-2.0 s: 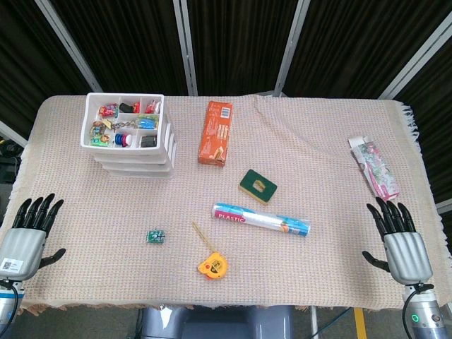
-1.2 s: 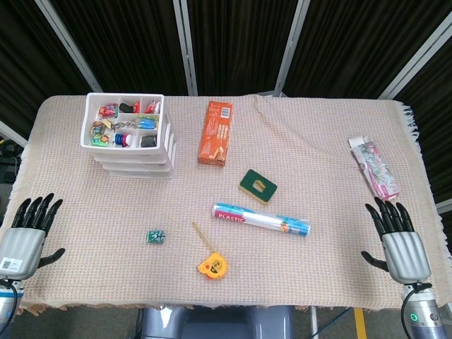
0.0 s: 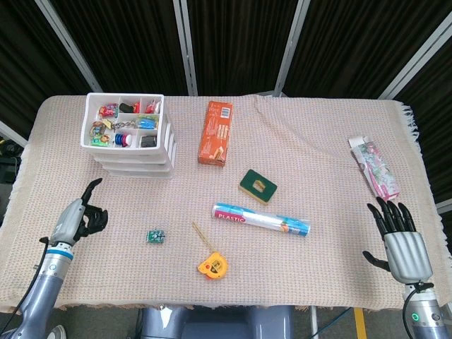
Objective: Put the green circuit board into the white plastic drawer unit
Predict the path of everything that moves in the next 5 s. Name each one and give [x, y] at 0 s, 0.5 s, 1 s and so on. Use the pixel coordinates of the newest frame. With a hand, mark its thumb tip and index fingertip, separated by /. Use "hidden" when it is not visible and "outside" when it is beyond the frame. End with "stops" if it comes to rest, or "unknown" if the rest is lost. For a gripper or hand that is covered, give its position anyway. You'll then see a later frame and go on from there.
translucent plastic drawer: [128, 136] [128, 136] [128, 136] [128, 136] [128, 136] [129, 137] [130, 140] [129, 143] stops
left robot hand: [105, 211]/[101, 179] [117, 191]/[112, 163] [126, 185]/[122, 159] [134, 184]/[130, 159] [138, 182]/[137, 159] [141, 180]/[142, 161] [140, 182]/[143, 164] [135, 187]/[141, 170] [127, 191]/[134, 173] [112, 186]/[119, 164] [103, 179]/[109, 159]

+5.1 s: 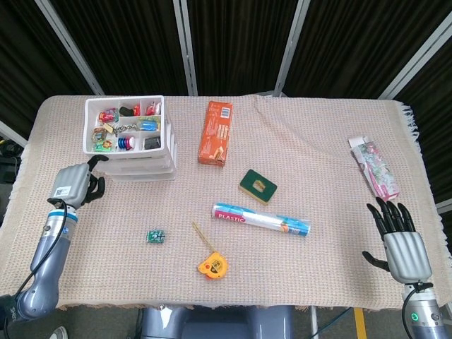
translucent plastic drawer: [129, 145] [129, 148] [130, 152] [130, 159] [130, 166] stops
left robot hand: [102, 177]/[108, 159] [104, 179]/[109, 166] [104, 179]/[109, 175] [104, 185]/[109, 184] [104, 194]/[109, 194] [110, 204]/[113, 201] [119, 236]/[127, 216] [128, 246]/[138, 219] [143, 247]/[149, 226] [148, 245]/[154, 225] [154, 241]/[159, 226]

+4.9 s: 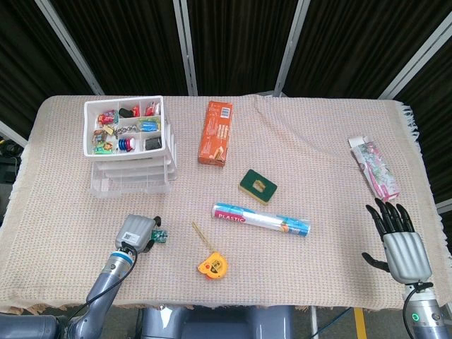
green circuit board: [158, 237] [161, 237] [161, 236] [163, 233] [163, 214] [146, 184] [129, 174] [126, 179] [123, 179] [116, 178] [114, 177]
left robot hand: [153, 241]/[158, 226] [156, 242]/[161, 227] [156, 240]/[161, 226] [157, 238]/[163, 222] [157, 219]/[164, 203] [141, 190]/[146, 173] [125, 180]/[129, 162] [122, 184]/[125, 168] [122, 186]/[125, 171] [125, 188]/[124, 173] [121, 199]/[134, 177]

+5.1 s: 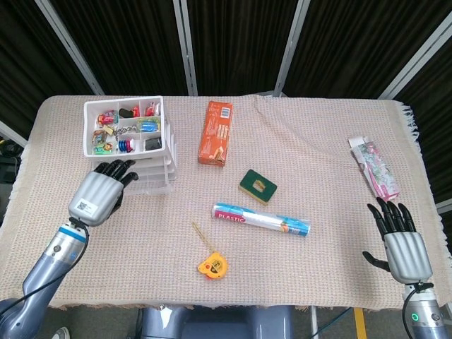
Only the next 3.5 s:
green circuit board: [114, 177] [114, 177] [114, 177] [114, 177] [114, 170] [113, 160] hidden hidden
translucent plastic drawer: [131, 168] [131, 168] [131, 168] [131, 168] [130, 159] [129, 146] [128, 139] [128, 138]
left robot hand: [119, 201]/[137, 177] [127, 215]/[136, 208] [129, 220]/[140, 206] [138, 222]/[150, 208] [132, 211]/[143, 196] [127, 197]/[137, 182] [123, 186]/[132, 170] [121, 185]/[130, 169]

